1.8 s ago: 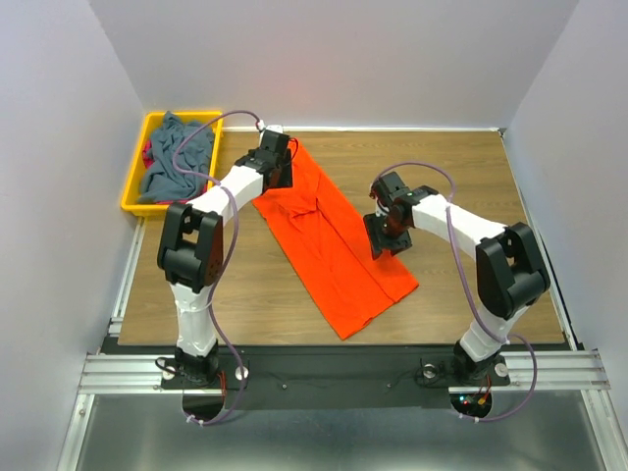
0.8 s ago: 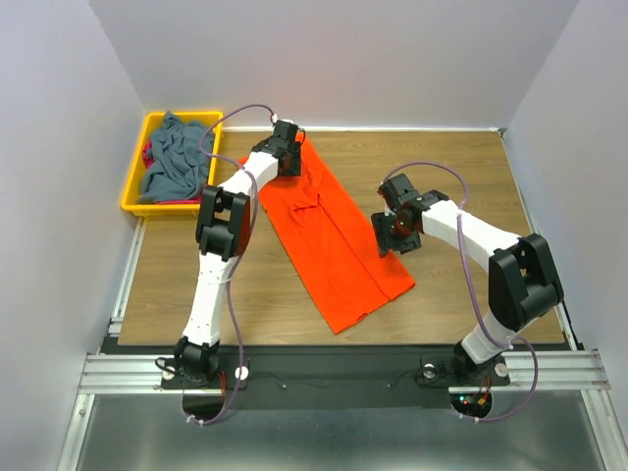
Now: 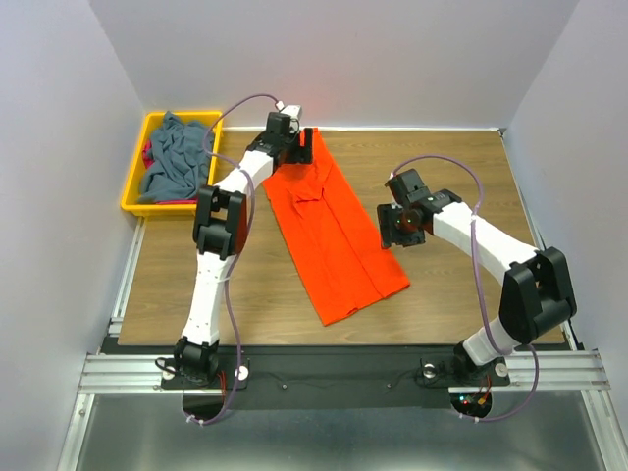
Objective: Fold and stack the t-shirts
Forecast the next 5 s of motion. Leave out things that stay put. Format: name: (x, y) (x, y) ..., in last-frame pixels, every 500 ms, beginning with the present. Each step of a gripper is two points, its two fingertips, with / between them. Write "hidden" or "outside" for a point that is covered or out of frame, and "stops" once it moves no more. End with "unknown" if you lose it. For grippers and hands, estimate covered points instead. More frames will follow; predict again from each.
orange t-shirt: (329, 228) (329, 228) (329, 228) (329, 228) (326, 221) (323, 216) stops
robot's left gripper: (287, 155)/(311, 157) (282, 186)/(309, 184) (281, 224)/(301, 222) (281, 184)/(294, 182) (281, 181)/(294, 179) (275, 175)/(296, 173) (284, 210)/(310, 205) (286, 284)/(311, 281) (298, 300)/(317, 300) (302, 303)/(314, 303) (307, 303)/(314, 303)
robot's right gripper: (385, 246)/(404, 244) (399, 257)/(410, 257) (392, 269)/(400, 269) (390, 267)/(399, 267) (390, 267)/(398, 267) (388, 265)/(397, 265) (388, 265)/(396, 266) (386, 265)/(394, 265) (387, 266)/(395, 267) (385, 269)/(393, 270) (384, 275)/(391, 276)

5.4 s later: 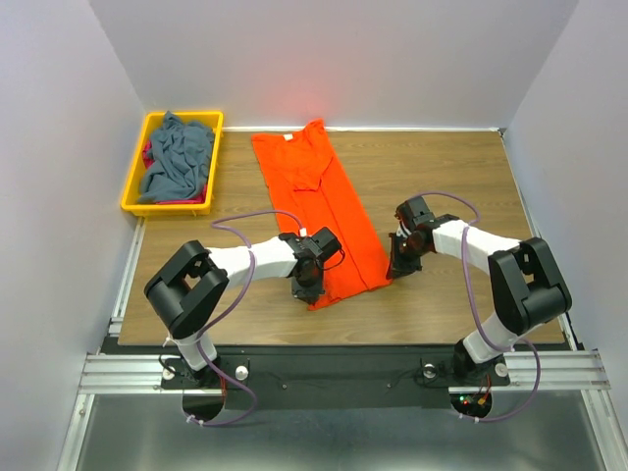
orange t-shirt: (323, 216) (322, 218) (318, 208) (313, 193) (312, 192) stops
robot's left gripper: (313, 303)/(313, 303) (309, 306)/(309, 306) (296, 265)/(296, 265) (279, 226)/(279, 226) (277, 218)/(277, 218) (273, 213)/(273, 213) (270, 204)/(270, 204) (271, 209)/(271, 209) (251, 199)/(278, 192) (239, 218)/(268, 211) (230, 223)/(260, 217)
robot's right gripper: (388, 277)/(388, 277) (393, 278)/(393, 278) (380, 231)/(380, 231) (363, 197)/(363, 197) (357, 193)/(357, 193) (354, 186)/(354, 186) (352, 187)/(352, 187) (352, 190)/(352, 190) (347, 189)/(356, 189) (322, 205)/(332, 202) (321, 208)/(327, 207)

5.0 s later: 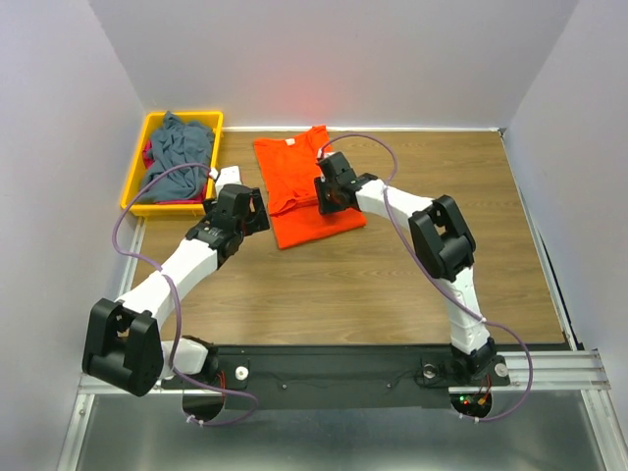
robot's left gripper: (230, 223)/(260, 217) (231, 223)/(260, 217) (234, 226)/(262, 220) (234, 225)/(262, 220) (234, 225)/(262, 220) (243, 227)/(271, 224) (273, 205)/(282, 204) (275, 185)/(283, 184) (269, 182)/(285, 180) (279, 204)/(295, 200) (285, 239)/(297, 234)
robot's right gripper: (321, 209)/(327, 208) (318, 188)/(324, 186) (322, 180)/(329, 178) (323, 195)/(324, 195) (317, 189)/(319, 188) (327, 169)/(334, 169) (341, 179)/(349, 179) (344, 197)/(353, 197) (340, 202)/(348, 202) (338, 202)/(344, 203) (354, 222)/(357, 224)

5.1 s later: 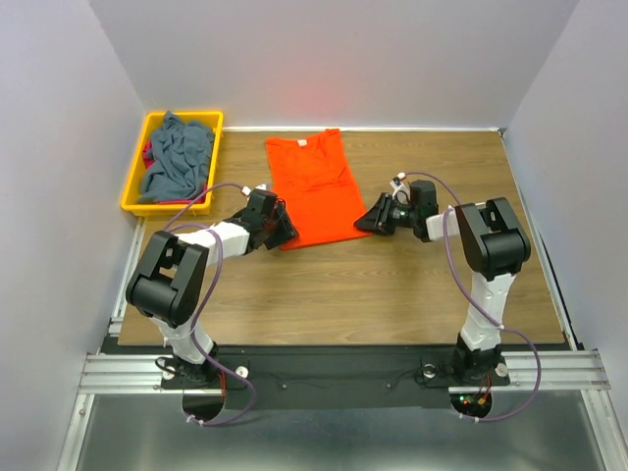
orange t-shirt: (316, 190) (332, 204) (332, 204) (332, 203) (333, 201) (333, 201) (333, 201) (333, 201) (332, 202) (331, 203) (334, 219)
robot's left gripper: (285, 240)/(297, 235) (283, 259)/(298, 253) (296, 199)/(307, 195) (289, 200)/(300, 196) (272, 202)/(298, 195) (275, 257)/(295, 254) (284, 257)/(297, 256) (297, 256)/(298, 256) (298, 256)/(298, 256) (298, 258)/(298, 258) (294, 269)/(294, 269)
robot's right gripper: (356, 225)/(359, 228) (369, 245)/(372, 248) (358, 192)/(361, 194) (363, 199)/(365, 202) (374, 196)/(385, 202) (377, 240)/(399, 245) (375, 246)/(397, 249) (374, 246)/(392, 248) (375, 250)/(389, 252) (376, 249)/(381, 250) (381, 260)/(381, 260)

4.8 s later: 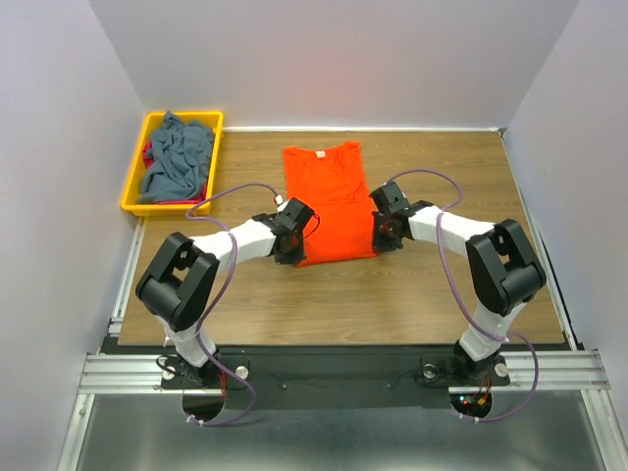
orange t-shirt: (330, 204) (339, 239) (344, 247) (346, 246) (346, 241) (345, 238) (343, 235) (343, 234) (344, 232) stops
robot's left gripper: (295, 263)/(295, 263) (305, 297)/(305, 297) (306, 313)/(306, 313) (309, 278)/(309, 278) (300, 256)/(300, 256) (296, 234)/(296, 234) (296, 223)/(296, 223) (295, 218)/(295, 218) (298, 217)/(298, 217) (289, 214)/(301, 215) (291, 193)/(305, 192)
robot's right gripper: (377, 250)/(377, 250) (393, 287)/(393, 287) (405, 295)/(405, 295) (401, 252)/(401, 252) (394, 232)/(394, 232) (387, 217)/(387, 217) (385, 208)/(385, 208) (380, 205)/(380, 205) (386, 209)/(386, 209) (383, 202)/(389, 202) (377, 200)/(385, 200)

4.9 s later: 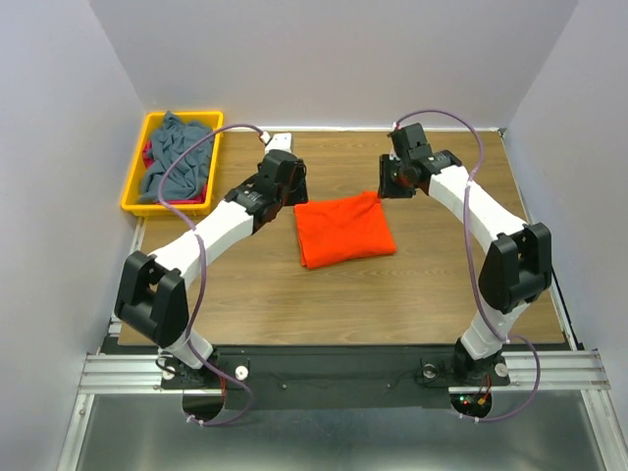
robot's left gripper: (284, 192)/(303, 191) (303, 216)/(310, 216) (284, 193)/(301, 192) (299, 196)/(309, 194) (299, 201)/(305, 199) (289, 198)/(307, 191) (307, 239)/(312, 237) (296, 245)/(298, 244) (298, 232)/(318, 224) (308, 239)/(316, 237) (303, 229)/(324, 229)
robot's right gripper: (380, 195)/(389, 196) (367, 213)/(372, 213) (375, 187)/(378, 188) (356, 198)/(360, 199) (367, 198)/(370, 200) (371, 190)/(375, 194) (362, 233)/(365, 235) (374, 243)/(376, 245) (375, 190)/(378, 192) (373, 195)/(376, 198) (396, 181)/(408, 189)

